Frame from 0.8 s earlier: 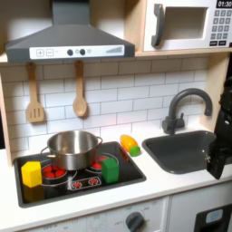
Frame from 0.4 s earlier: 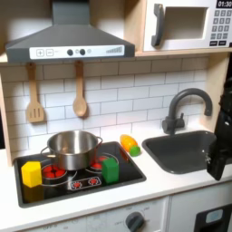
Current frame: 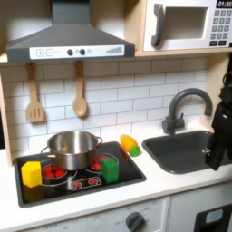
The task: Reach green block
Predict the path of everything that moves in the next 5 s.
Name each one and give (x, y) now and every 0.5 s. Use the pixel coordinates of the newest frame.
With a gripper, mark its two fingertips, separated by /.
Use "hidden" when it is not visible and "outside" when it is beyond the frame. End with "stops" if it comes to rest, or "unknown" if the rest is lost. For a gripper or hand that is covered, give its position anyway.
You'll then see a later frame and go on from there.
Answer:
gripper: (212, 166)/(230, 159) (195, 160)/(212, 154) (166, 152)/(183, 146) (141, 149)/(158, 143) (120, 148)/(137, 142) (110, 150)/(127, 145) (103, 153)/(120, 148) (95, 158)/(113, 154) (102, 160)/(121, 156) (104, 165)/(122, 161) (101, 172)/(119, 168)

